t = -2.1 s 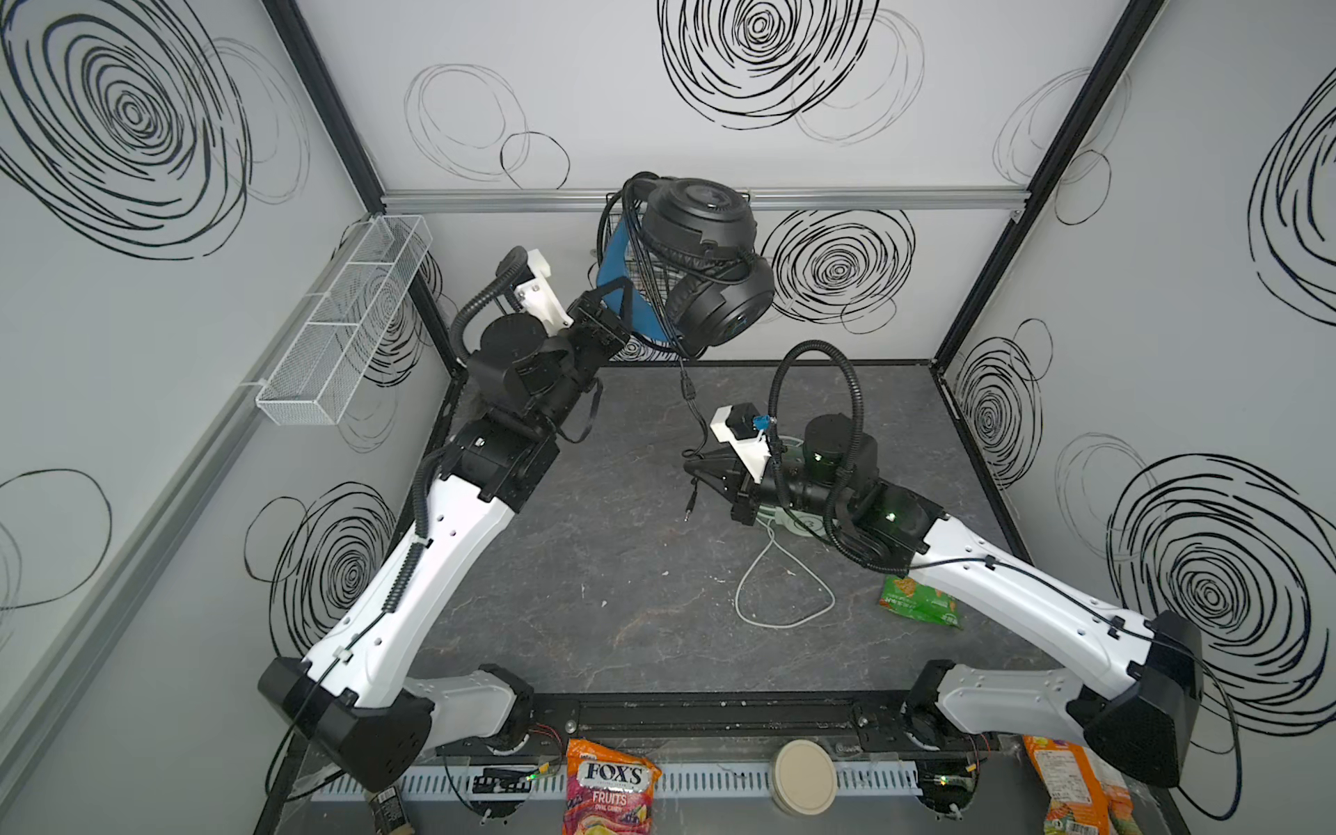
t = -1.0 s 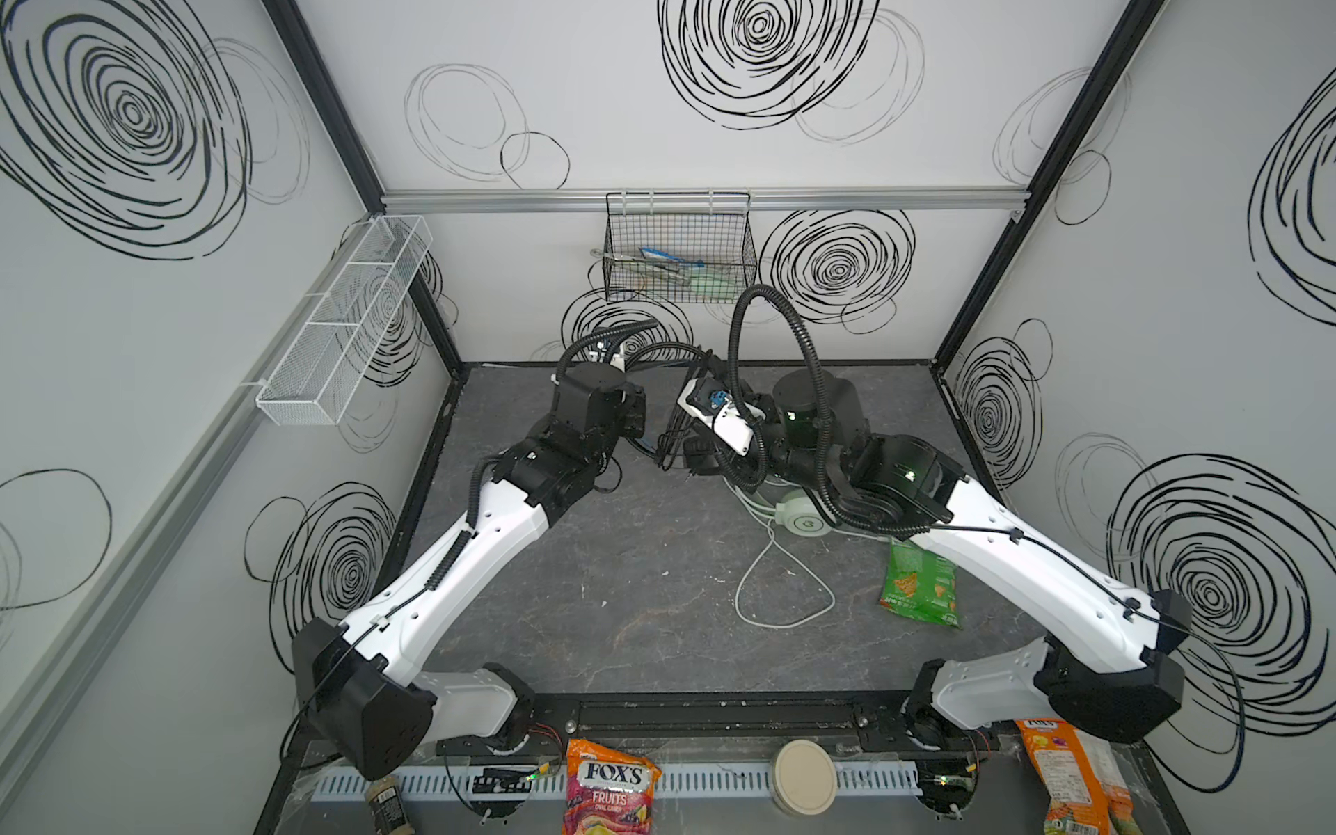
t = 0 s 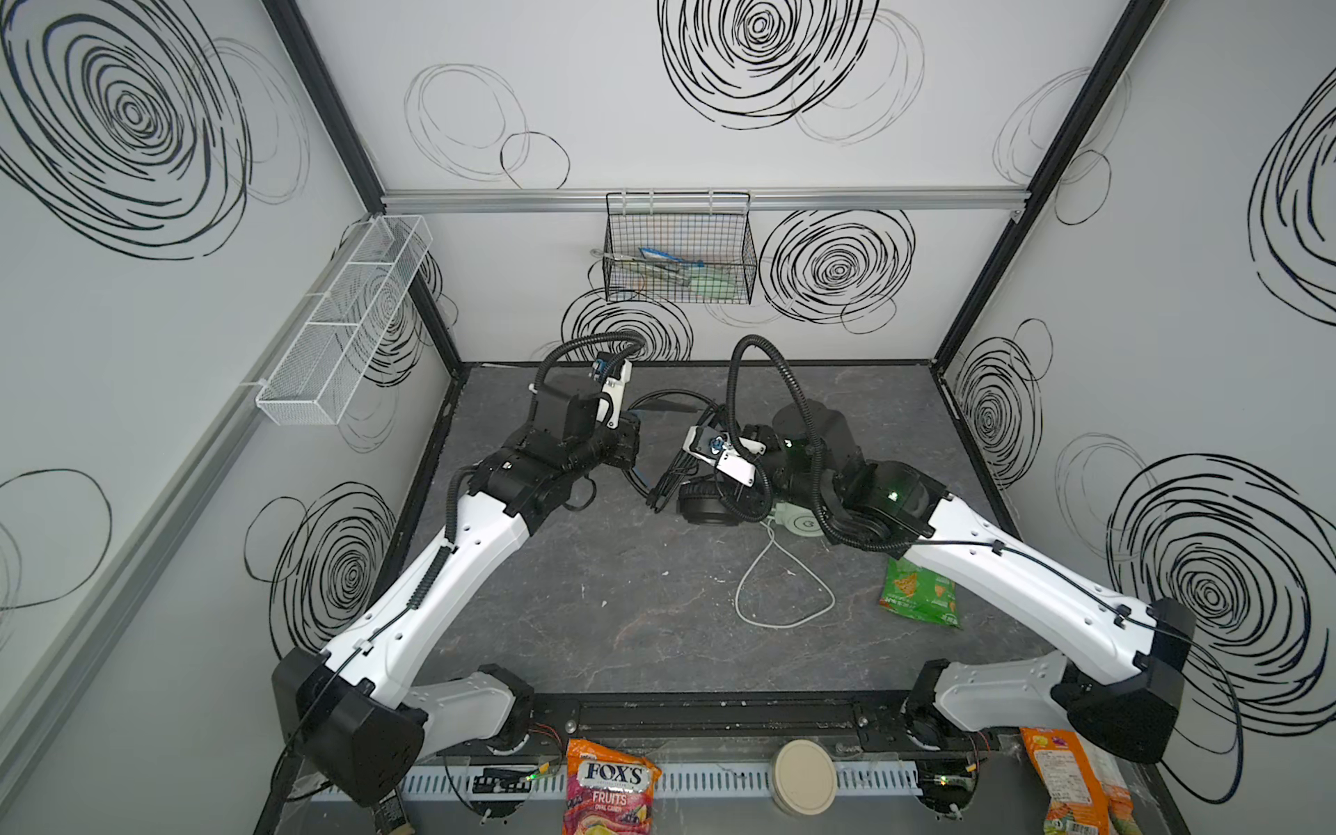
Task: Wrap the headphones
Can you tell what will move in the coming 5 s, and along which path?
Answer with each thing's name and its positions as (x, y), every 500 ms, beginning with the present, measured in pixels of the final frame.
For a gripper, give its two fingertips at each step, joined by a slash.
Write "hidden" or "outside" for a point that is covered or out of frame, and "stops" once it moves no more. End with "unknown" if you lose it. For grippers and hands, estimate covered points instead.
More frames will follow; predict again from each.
black and blue headphones: (699, 459) (696, 460) (691, 461) (694, 470) (697, 479) (695, 488) (693, 497) (687, 488) (681, 478) stops
robot's left gripper: (632, 418)/(634, 419) (632, 419)/(634, 419) (634, 425)/(636, 426) (639, 433)/(641, 433) (643, 442)/(645, 442) (639, 448)/(641, 448) (636, 458)/(638, 458) (640, 461)/(642, 461) (631, 451)/(632, 451) stops
robot's right gripper: (712, 454)/(712, 453) (704, 458)/(704, 458) (698, 463)/(702, 455) (695, 467)/(708, 444) (700, 474)/(720, 442) (706, 482)/(722, 449) (709, 485)/(730, 440) (718, 490)/(743, 442) (726, 507)/(747, 456) (721, 483)/(761, 428) (688, 520)/(711, 464)

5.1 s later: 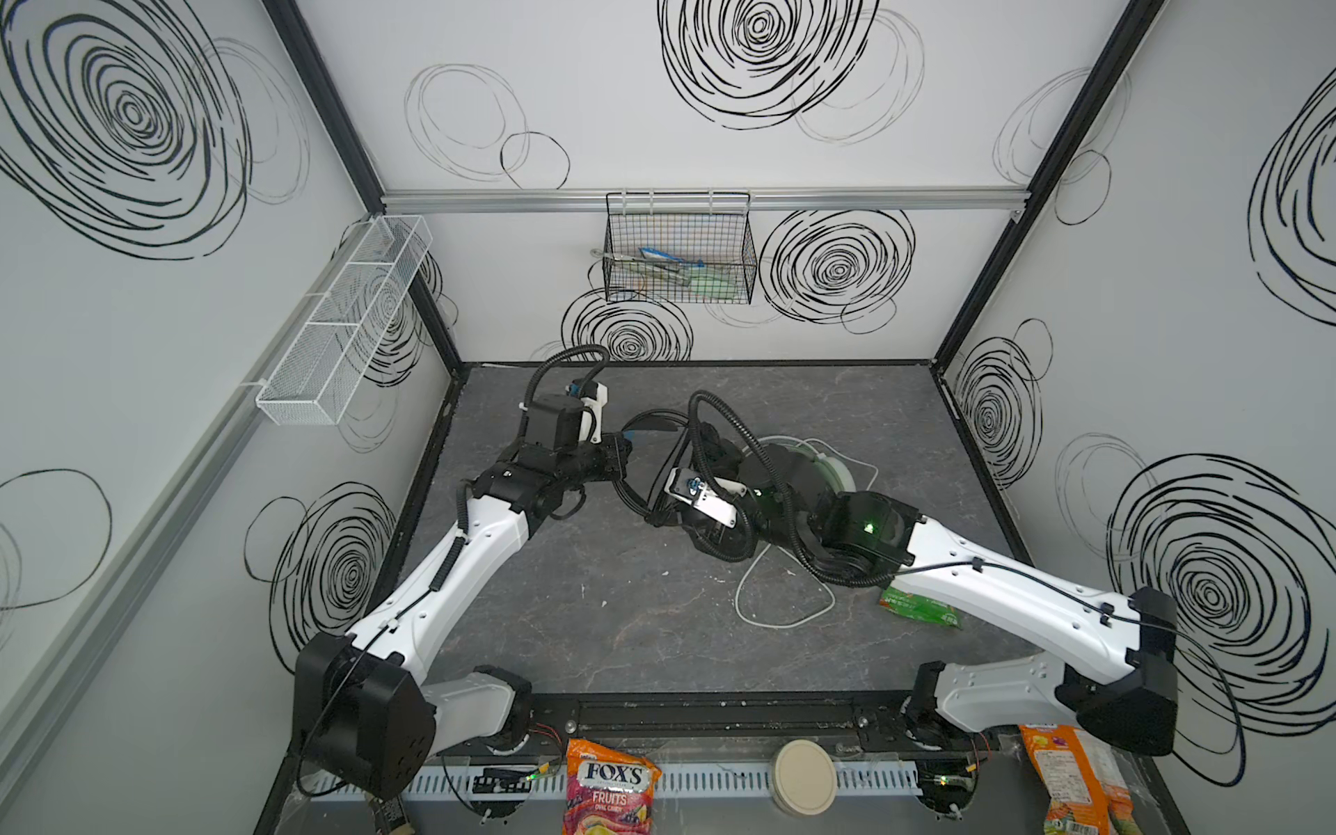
black and blue headphones: (678, 470) (678, 470) (678, 468) (678, 466) (681, 467) (681, 471) (667, 464) (659, 431) (661, 412) stops
robot's left gripper: (628, 446)/(630, 446) (629, 446)/(630, 446) (629, 445)/(630, 445) (633, 441)/(635, 441) (636, 443)/(637, 442) (633, 452)/(635, 452) (623, 448)/(625, 447) (614, 422)/(616, 421) (607, 406)/(628, 397) (587, 418)/(629, 408) (720, 462)/(764, 465)
robot's right gripper: (687, 523)/(708, 470) (687, 502)/(695, 482) (694, 476)/(694, 475) (704, 470)/(711, 459) (697, 484)/(718, 451) (698, 498)/(723, 457) (704, 494)/(739, 446) (724, 463)/(768, 427) (742, 444)/(790, 416) (783, 422)/(835, 410) (816, 456)/(867, 459)

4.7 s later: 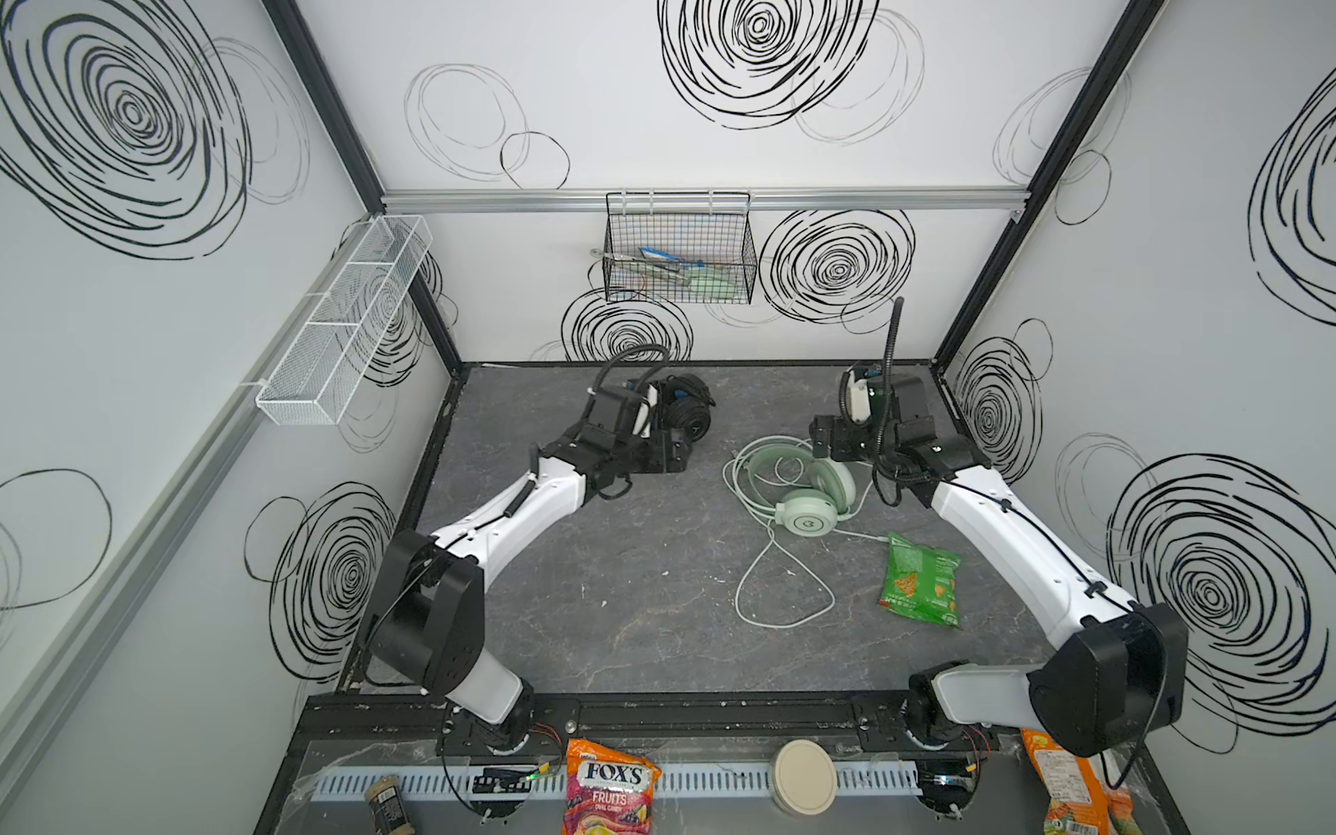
mint green headphones: (797, 486) (797, 486) (797, 486) (797, 500) (776, 442) (702, 398) (665, 403) (673, 437) (705, 448) (712, 434) (711, 389)
green snack packet: (921, 582) (921, 582) (921, 582) (925, 602) (927, 614) stops
robot's left gripper: (648, 449)/(691, 448) (725, 461)/(767, 463) (736, 469)/(767, 475) (745, 479)/(751, 481) (731, 424)/(733, 424) (622, 350)/(624, 350) (589, 370)/(592, 371) (608, 400)/(610, 400) (641, 399)/(643, 400) (645, 380)/(647, 380) (637, 341)/(639, 342)
robot's right gripper: (813, 431)/(864, 431) (827, 457)/(879, 462) (830, 456)/(882, 461) (832, 455)/(884, 460) (826, 450)/(877, 450) (800, 443)/(839, 414) (764, 483)/(796, 438) (775, 492)/(810, 448) (774, 516)/(809, 476) (755, 497)/(788, 458) (750, 482)/(779, 446)

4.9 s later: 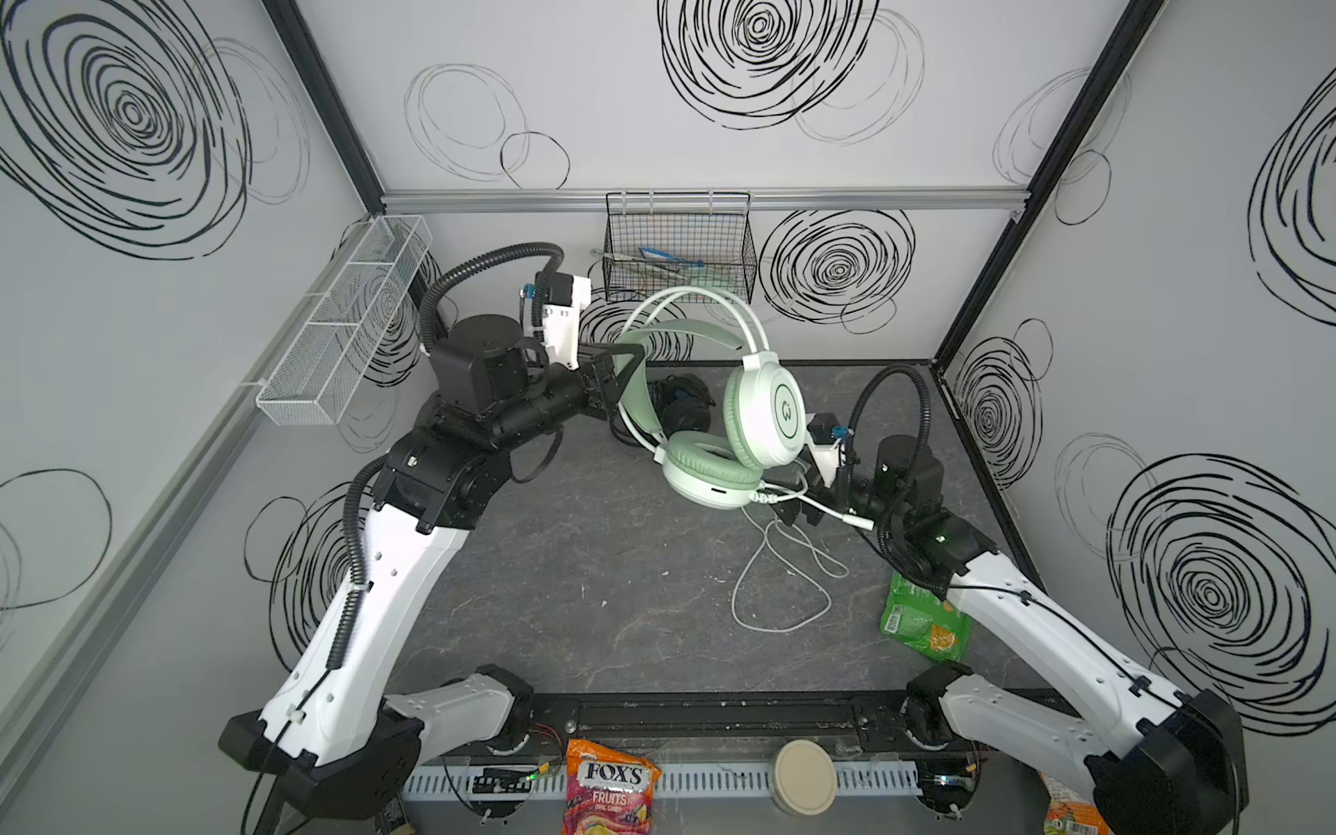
mint green headphones: (714, 401) (701, 341) (682, 300) (659, 320) (640, 337) (629, 313) (628, 312) (651, 371) (653, 384) (683, 370) (713, 357)
robot's left gripper: (640, 350)/(642, 351) (625, 290)/(627, 290) (597, 264)/(598, 263) (589, 324)/(591, 323) (562, 362)/(564, 361) (553, 354)/(555, 353) (563, 319)/(565, 318) (605, 375)/(607, 374) (586, 379)/(588, 378) (625, 316)/(625, 314) (673, 303)/(673, 302)
robot's right gripper: (751, 482)/(781, 445) (747, 483)/(771, 451) (759, 480)/(765, 472) (850, 427)/(851, 427) (839, 408)/(840, 407) (760, 434)/(761, 433) (678, 481)/(678, 480) (611, 497)/(611, 496) (644, 477)/(644, 475) (711, 443)/(711, 442) (730, 422)/(731, 421)

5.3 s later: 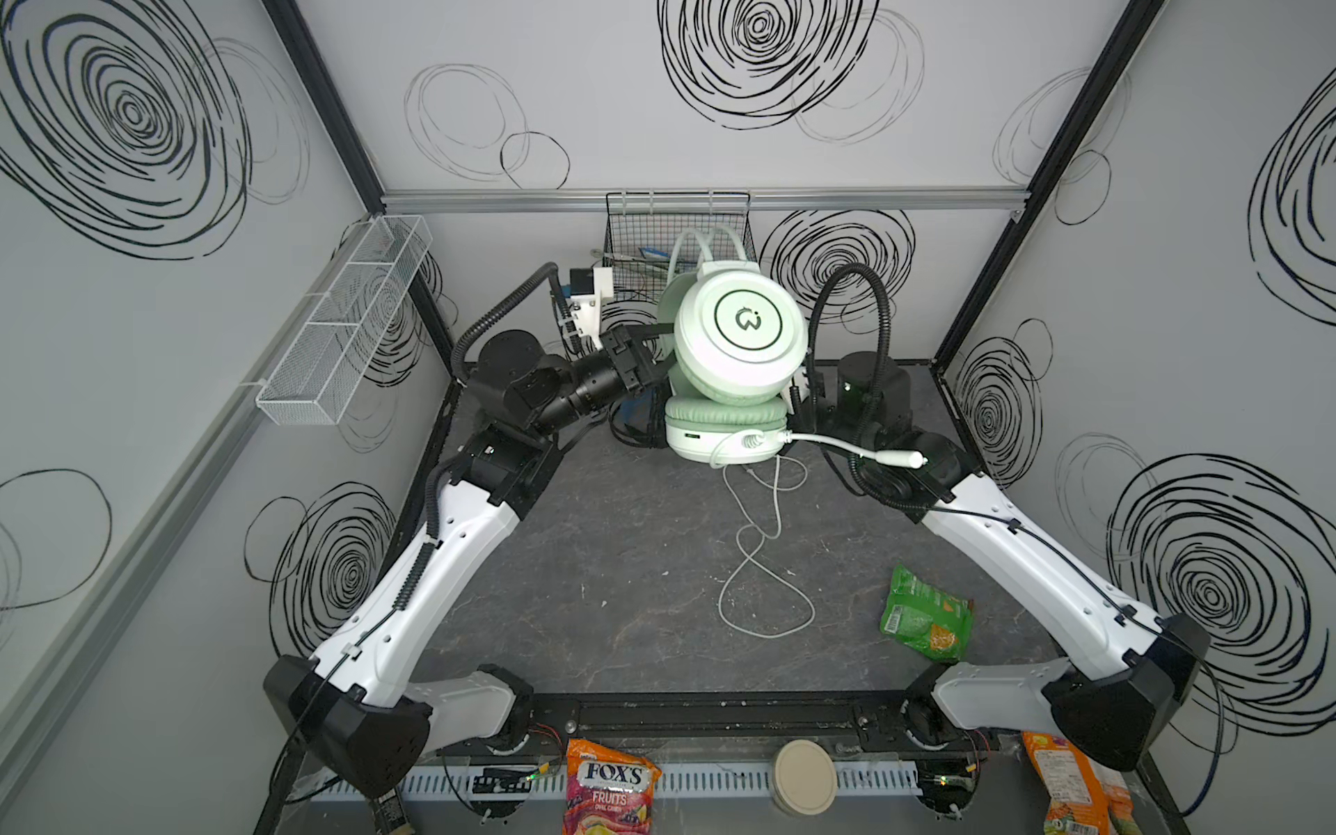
mint green headphones: (731, 349) (729, 347) (732, 298) (658, 234) (633, 217) (631, 216) (656, 232) (684, 266) (720, 372) (740, 460) (725, 485)
robot's left gripper: (695, 331)/(695, 330) (685, 342)/(686, 342) (679, 302)/(680, 300) (622, 256)/(622, 255) (598, 240)/(598, 238) (592, 221)/(592, 219) (610, 245)/(610, 244) (666, 271)/(665, 269) (708, 358)/(708, 358) (678, 435)/(680, 435) (661, 453)/(664, 453)
robot's right gripper: (743, 390)/(744, 390) (735, 387)/(736, 386) (724, 423)/(724, 422) (723, 412)/(727, 408) (716, 425)/(718, 422) (729, 433)/(729, 432) (688, 448)/(688, 447) (694, 434)/(695, 434) (723, 388)/(723, 388) (746, 367)/(747, 366) (743, 381)/(744, 380)

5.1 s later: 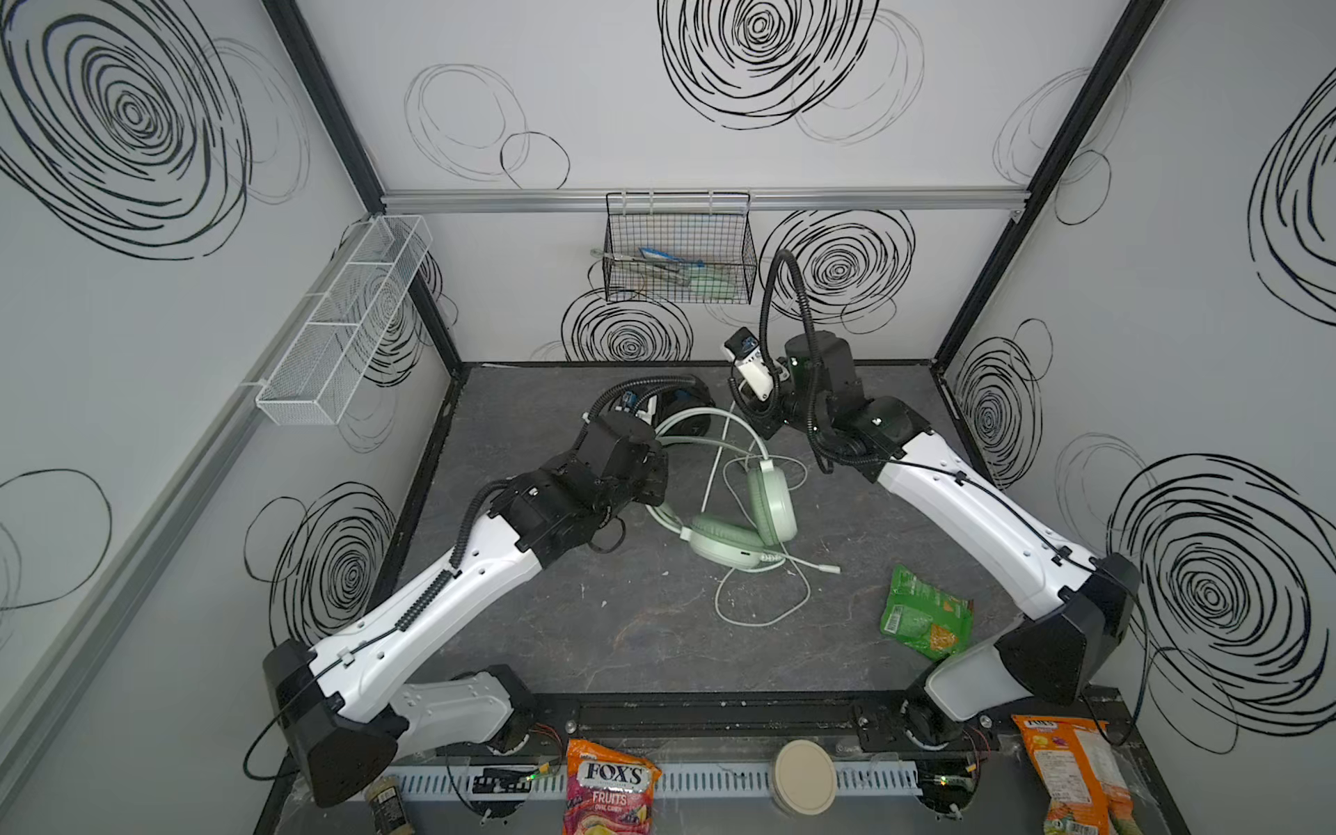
mint green headphones: (722, 491) (699, 465) (683, 439) (679, 412) (676, 398) (676, 407) (674, 351) (678, 325) (684, 315) (670, 305) (660, 296)
robot's left gripper: (652, 455)/(654, 455) (620, 438)/(622, 438) (600, 416)/(602, 416) (587, 367)/(589, 368) (593, 345)/(596, 345) (594, 365)/(596, 365) (611, 328)/(613, 328) (614, 332)/(616, 331) (613, 324)/(615, 323) (589, 316)/(591, 315) (591, 316)/(592, 314)
robot's right gripper: (745, 383)/(746, 382) (762, 371)/(763, 370) (740, 376)/(742, 375) (746, 369)/(747, 368) (752, 359)/(754, 356) (762, 352)/(764, 350) (735, 362)/(740, 359) (751, 373)/(770, 362) (804, 396)/(846, 381) (813, 416)/(853, 405) (775, 407)/(809, 392)

